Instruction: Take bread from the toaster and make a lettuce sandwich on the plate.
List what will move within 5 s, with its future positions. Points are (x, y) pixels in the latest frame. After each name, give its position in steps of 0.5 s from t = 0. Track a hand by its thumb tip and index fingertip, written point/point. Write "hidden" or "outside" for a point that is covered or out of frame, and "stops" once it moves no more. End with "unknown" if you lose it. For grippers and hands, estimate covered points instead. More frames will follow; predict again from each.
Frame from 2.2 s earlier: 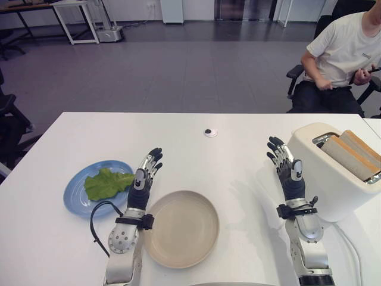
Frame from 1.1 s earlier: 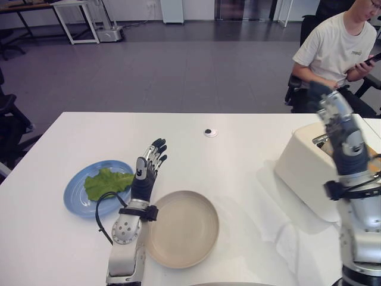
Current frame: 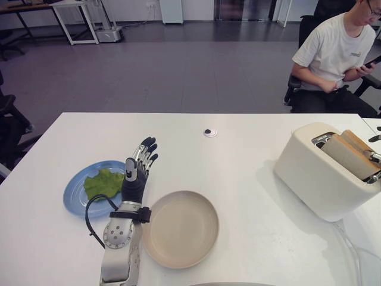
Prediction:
bread slice: (359, 154) (357, 149) (293, 144) (227, 148) (210, 182) (194, 217) (191, 224) stops
green lettuce leaf: (108, 184) (108, 184) (108, 184) (108, 184) (108, 184) (108, 184) (109, 183) (110, 183) (112, 181) (125, 170) (153, 171)
beige plate: (181, 229) (181, 229) (181, 229) (182, 229) (185, 228) (189, 227) stops
left robot hand: (130, 159)/(149, 138) (128, 160)/(148, 138) (129, 158)/(148, 136) (130, 157)/(149, 135) (129, 156)/(148, 134) (128, 156)/(148, 133) (123, 172)/(130, 148) (116, 193)/(109, 167) (104, 191)/(103, 171) (114, 176)/(117, 160) (141, 178)/(146, 160)
right robot hand: (365, 153)/(370, 140) (365, 150)/(370, 137) (305, 142)/(307, 126) (239, 137)/(238, 120) (216, 154)/(210, 141) (193, 171)/(181, 162) (234, 174)/(213, 160) (292, 173)/(261, 153) (305, 171)/(270, 150) stops

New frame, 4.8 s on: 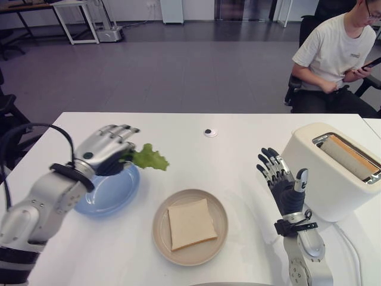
bread slice: (346, 162) (346, 162) (346, 162) (346, 162) (346, 162) (347, 162) (354, 124) (277, 109) (211, 188) (185, 222) (185, 227)
green lettuce leaf: (143, 158) (169, 191) (196, 225) (193, 222) (193, 222) (193, 222) (193, 222) (193, 222) (193, 223) (193, 226) (193, 230)
left robot hand: (130, 162)/(135, 147) (158, 201)/(163, 180) (186, 241)/(191, 213) (182, 206)/(189, 165) (103, 146)/(129, 119) (87, 139)/(118, 112) (88, 141)/(120, 112) (90, 139)/(123, 108) (92, 140)/(125, 108) stops
right robot hand: (305, 170)/(270, 149) (307, 168)/(271, 147) (308, 166)/(273, 145) (321, 159)/(289, 131) (333, 153)/(337, 123) (342, 159)/(352, 139) (362, 124)/(371, 105) (290, 102)/(298, 76) (213, 175)/(208, 158) (178, 203)/(170, 192) (172, 200)/(167, 194)

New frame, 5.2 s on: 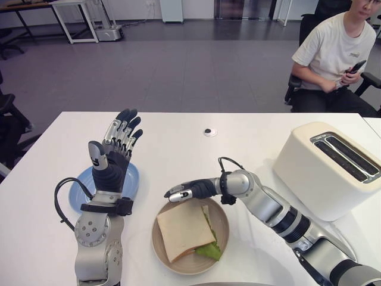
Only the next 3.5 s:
bread slice: (189, 232) (185, 230) (181, 228) (178, 222) (181, 198) (191, 162) (197, 150) (198, 150)
bread slice: (185, 229) (181, 227) (177, 226) (174, 220) (177, 194) (189, 159) (196, 147) (196, 147)
green lettuce leaf: (192, 232) (188, 231) (185, 229) (182, 224) (185, 198) (196, 162) (202, 150) (202, 150)
beige plate: (190, 235) (186, 233) (182, 231) (179, 225) (182, 199) (193, 162) (200, 151) (200, 151)
left robot hand: (93, 142)/(127, 110) (111, 194)/(135, 171) (130, 245)/(143, 233) (145, 281)/(150, 275) (153, 249)/(160, 237) (184, 203)/(188, 193) (176, 175)/(185, 160) (107, 130)/(141, 88)
right robot hand: (170, 198)/(166, 195) (187, 227)/(181, 223) (205, 256)/(197, 250) (215, 276)/(207, 269) (200, 250)/(194, 243) (198, 191)/(196, 184) (226, 160)/(219, 146) (314, 135)/(280, 98)

